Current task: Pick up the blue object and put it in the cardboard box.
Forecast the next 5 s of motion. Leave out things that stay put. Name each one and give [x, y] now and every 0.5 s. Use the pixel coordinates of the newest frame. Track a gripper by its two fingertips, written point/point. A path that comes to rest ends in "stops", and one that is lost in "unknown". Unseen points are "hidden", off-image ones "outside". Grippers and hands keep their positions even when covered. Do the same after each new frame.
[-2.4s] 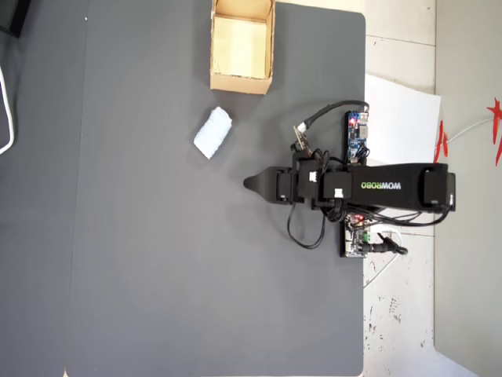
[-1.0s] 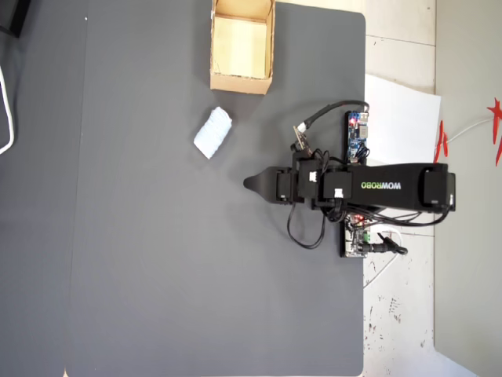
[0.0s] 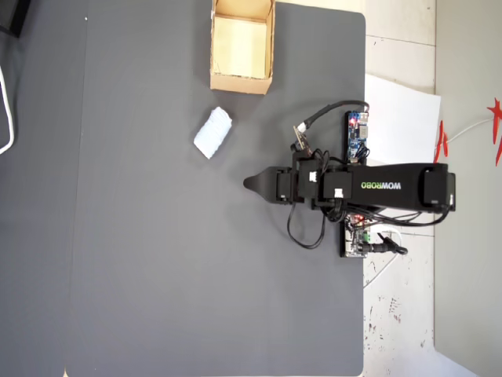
black robot gripper: [244, 183]/[247, 185] [244, 183]/[247, 185] [244, 183]/[247, 185] [244, 183]/[247, 185] [244, 183]/[247, 185] [244, 183]/[247, 185] [244, 183]/[247, 185] [244, 183]/[247, 185] [244, 183]/[247, 185] [243, 179]/[250, 184] [235, 163]/[248, 176]

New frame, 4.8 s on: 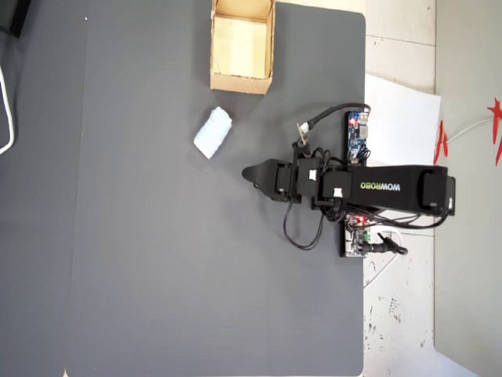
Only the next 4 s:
light blue yarn spool: [213, 133] [213, 132] [212, 131] [202, 118] [212, 88] [227, 53] [233, 46] [234, 56] [234, 56]
black robot gripper: [242, 173]/[254, 184] [223, 149]/[238, 163] [205, 125]/[221, 142] [194, 109]/[209, 127] [208, 71]/[218, 97] [229, 28]/[233, 62] [237, 72]/[240, 95] [238, 158]/[242, 161] [245, 172]/[248, 174]

